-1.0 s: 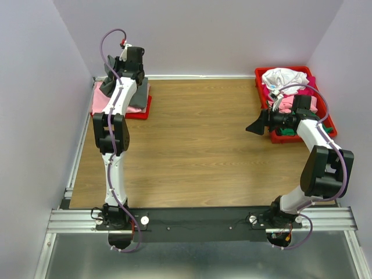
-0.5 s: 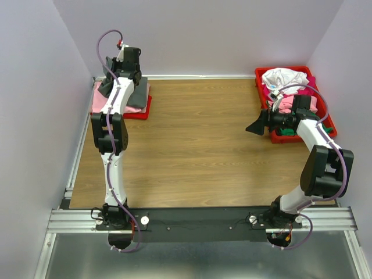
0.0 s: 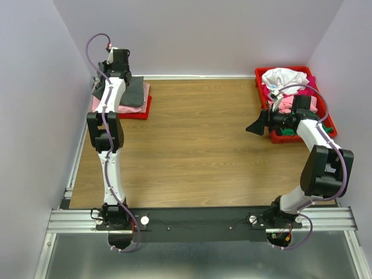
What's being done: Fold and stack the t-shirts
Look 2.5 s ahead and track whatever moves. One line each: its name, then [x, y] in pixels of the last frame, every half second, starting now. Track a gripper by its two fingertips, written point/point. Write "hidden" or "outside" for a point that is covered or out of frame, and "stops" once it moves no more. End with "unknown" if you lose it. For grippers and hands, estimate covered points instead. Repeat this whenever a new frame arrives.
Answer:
robot's left gripper: [101, 81]/[101, 81] [82, 60]/[101, 56] [116, 77]/[129, 76] [132, 97]/[149, 99] [108, 105]/[132, 108] [117, 114]/[138, 116]
robot's right gripper: [246, 129]/[255, 123] [246, 129]/[255, 124] [247, 129]/[255, 124] [248, 129]/[257, 123] [277, 110]/[298, 108] [290, 116]/[313, 120]

